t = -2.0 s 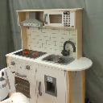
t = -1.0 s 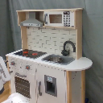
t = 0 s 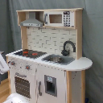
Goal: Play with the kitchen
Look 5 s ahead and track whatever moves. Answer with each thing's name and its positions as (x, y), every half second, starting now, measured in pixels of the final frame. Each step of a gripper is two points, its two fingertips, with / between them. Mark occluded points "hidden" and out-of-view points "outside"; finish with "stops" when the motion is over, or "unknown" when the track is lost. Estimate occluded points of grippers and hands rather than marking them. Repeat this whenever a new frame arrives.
gripper: (4, 53)/(10, 61) (3, 50)/(9, 58) (2, 46)/(9, 53) (1, 44)/(8, 50) outside/(7, 46) outside/(6, 43) outside/(6, 41) (1, 36)/(9, 38) (6, 34)/(14, 35) (9, 33)/(17, 33) (13, 31)/(21, 31)

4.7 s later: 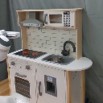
gripper: (10, 32)/(18, 33) (15, 31)/(23, 31) (20, 30)/(28, 30) (30, 29)/(38, 29) (36, 27)/(44, 27) (39, 26)/(47, 26) (41, 26)/(49, 26) (43, 25)/(50, 25) (44, 24)/(51, 24) (43, 22)/(47, 22) (45, 22)/(45, 22)

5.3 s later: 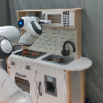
gripper: (45, 22)/(45, 22) (44, 22)/(44, 22) (44, 22)/(44, 22) (43, 22)/(43, 22) (41, 20)/(41, 20) (32, 18)/(41, 19) (23, 11)/(32, 11) (19, 9)/(29, 9) (18, 9)/(27, 9) (17, 9)/(26, 11) (18, 9)/(26, 12)

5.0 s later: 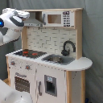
gripper: (18, 9)/(26, 12) (19, 9)/(27, 13) (20, 10)/(28, 14) (20, 10)/(27, 15) (20, 11)/(27, 17) (20, 12)/(27, 19) (21, 14)/(27, 21) (24, 14)/(29, 23) (29, 14)/(33, 23) (31, 14)/(35, 23) (32, 13)/(36, 22)

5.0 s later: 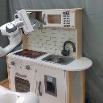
gripper: (32, 13)/(36, 22) (33, 13)/(37, 22) (36, 17)/(36, 17) (42, 19)/(42, 19) (43, 19)/(43, 19) (45, 21)/(45, 21) (45, 20)/(45, 20) (45, 22)/(45, 22) (47, 21)/(47, 21) (48, 22)/(48, 22) (47, 23)/(47, 23)

